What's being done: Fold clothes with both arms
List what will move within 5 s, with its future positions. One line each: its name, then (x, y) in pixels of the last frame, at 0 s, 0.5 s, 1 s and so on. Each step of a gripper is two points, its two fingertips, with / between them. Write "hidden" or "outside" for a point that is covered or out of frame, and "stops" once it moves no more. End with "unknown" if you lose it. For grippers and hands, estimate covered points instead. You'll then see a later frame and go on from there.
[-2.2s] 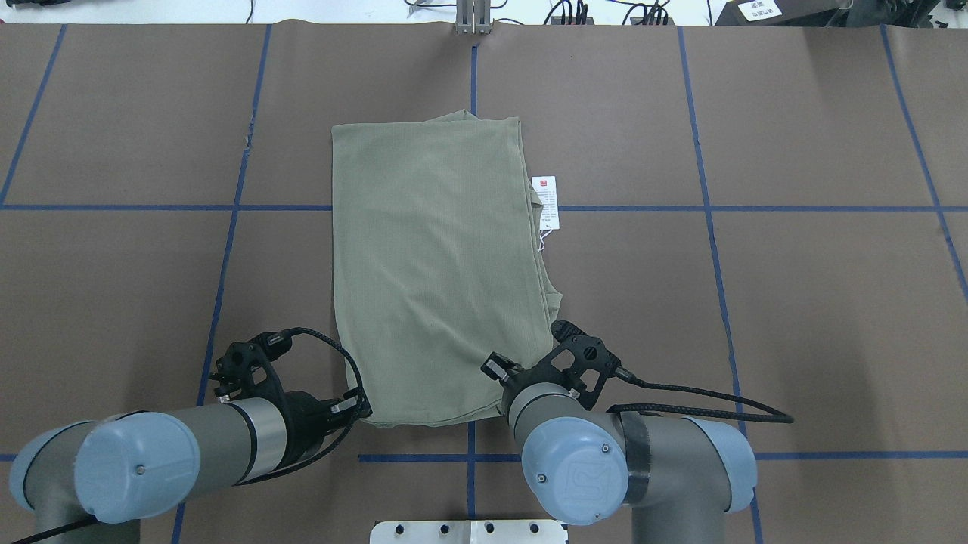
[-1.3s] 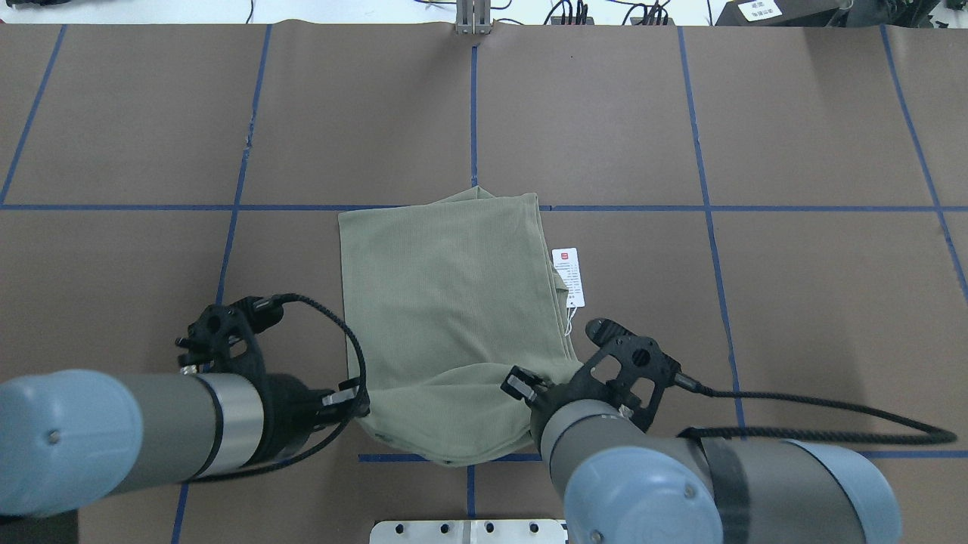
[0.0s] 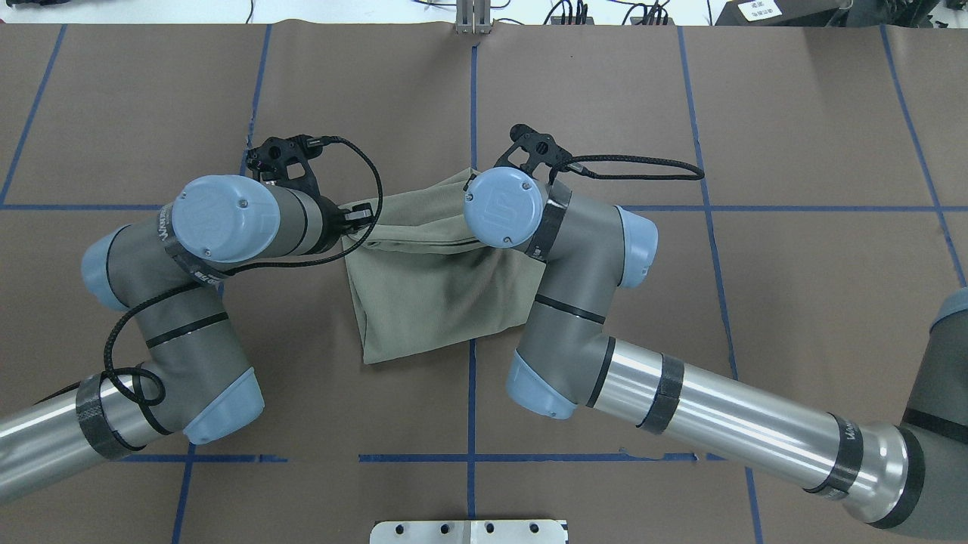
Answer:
robot's left gripper: (351, 227)/(353, 227) (344, 222)/(348, 221) (311, 213)/(360, 211) stops
robot's right gripper: (504, 206)/(507, 208) (504, 196)/(511, 199) (482, 175)/(524, 190) (451, 224)/(504, 237) (458, 252)/(511, 253) (474, 207)/(526, 207) (512, 152)/(562, 153) (497, 127)/(549, 129) (462, 167)/(511, 175) (474, 186)/(495, 190) (493, 170)/(494, 171)

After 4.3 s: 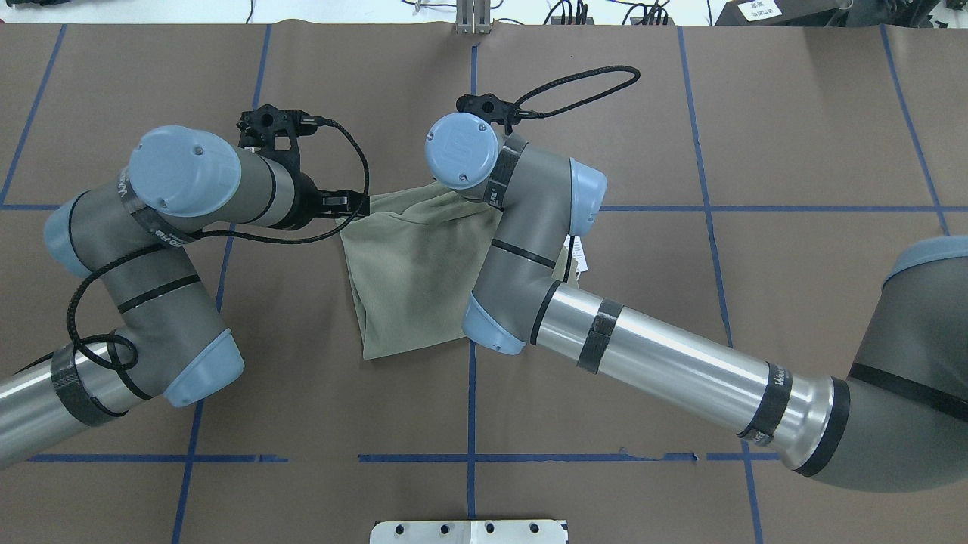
robot's left gripper: (304, 211)/(360, 211) (304, 211)/(360, 211) (303, 212)/(359, 211) (309, 214)/(364, 212) (333, 221)/(381, 207) (351, 217)/(386, 200) (358, 218)/(392, 200) (365, 215)/(394, 200) (375, 208)/(376, 207) (359, 204)/(361, 203) (354, 199)/(357, 198)
robot's right gripper: (467, 183)/(501, 190) (486, 180)/(490, 181) (509, 157)/(510, 158) (489, 144)/(519, 149) (464, 121)/(519, 130) (470, 116)/(525, 124) (476, 119)/(531, 127) (477, 120)/(532, 128) (476, 120)/(531, 128) (479, 121)/(533, 129) (484, 125)/(538, 133)

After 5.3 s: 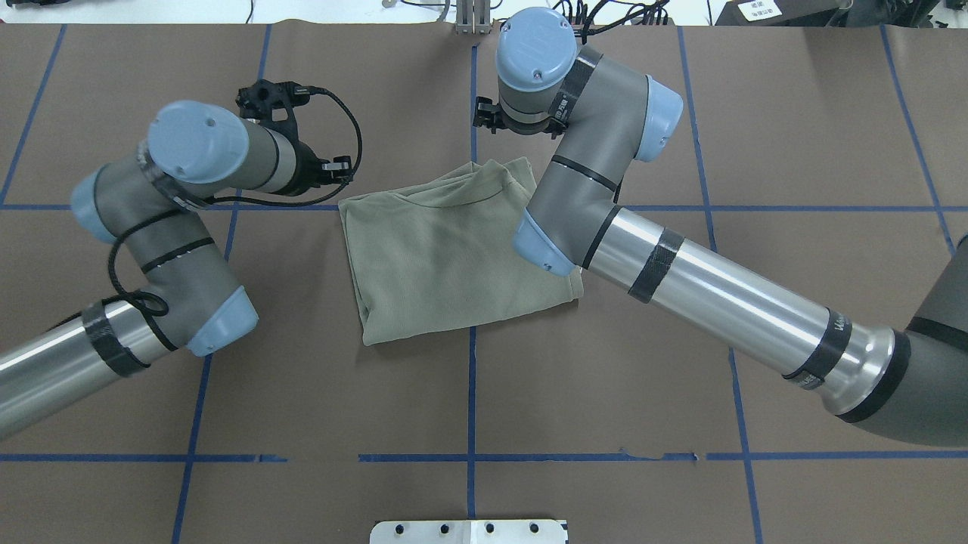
robot's left gripper: (321, 181)/(343, 179) (153, 133)/(212, 150) outside/(27, 164) outside outside outside outside outside stops
robot's right gripper: (495, 127)/(549, 132) (599, 95)/(655, 89) (836, 100)/(892, 89) (955, 155)/outside outside outside outside outside outside stops

